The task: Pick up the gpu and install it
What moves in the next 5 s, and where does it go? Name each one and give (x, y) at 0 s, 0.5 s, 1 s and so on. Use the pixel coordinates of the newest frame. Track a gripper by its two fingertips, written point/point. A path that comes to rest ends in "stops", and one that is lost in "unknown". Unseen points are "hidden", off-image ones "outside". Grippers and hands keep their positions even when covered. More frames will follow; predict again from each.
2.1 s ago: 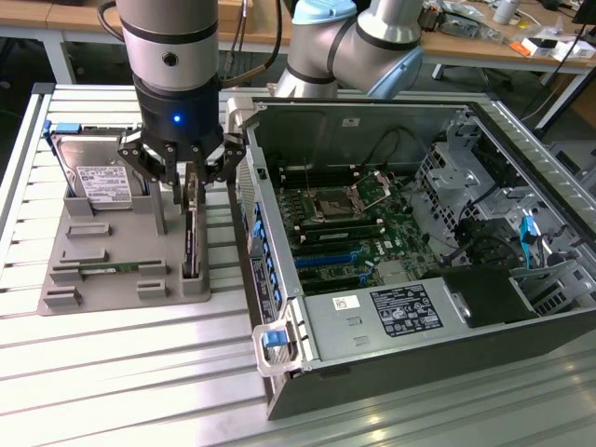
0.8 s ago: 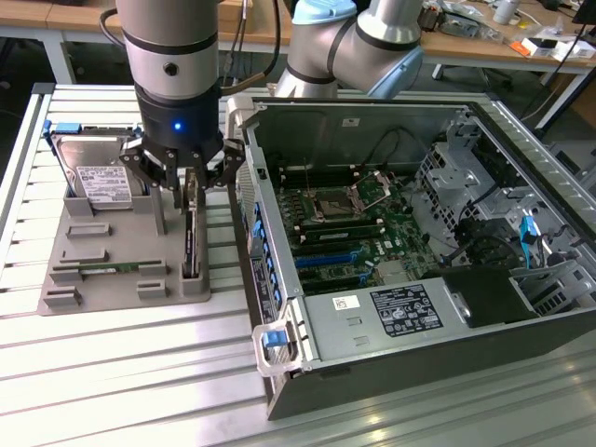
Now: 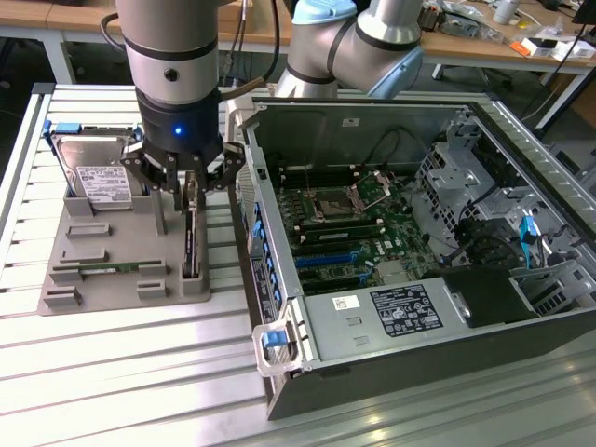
gripper: (201, 207)/(180, 208) (201, 208)/(180, 209) (201, 210)/(180, 210) (201, 212)/(180, 212) (201, 213)/(180, 213) (201, 214)/(181, 215) (202, 220)/(181, 220) (202, 225)/(182, 226) (202, 229)/(182, 230) stops

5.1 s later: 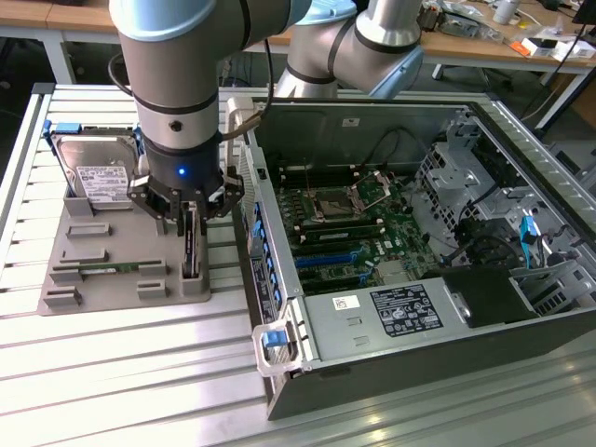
gripper: (202, 233)/(182, 234) (202, 228)/(182, 229) (198, 228)/(186, 229) (198, 228)/(186, 229) (198, 228)/(186, 228) (198, 227)/(186, 227) (198, 226)/(186, 226) stops

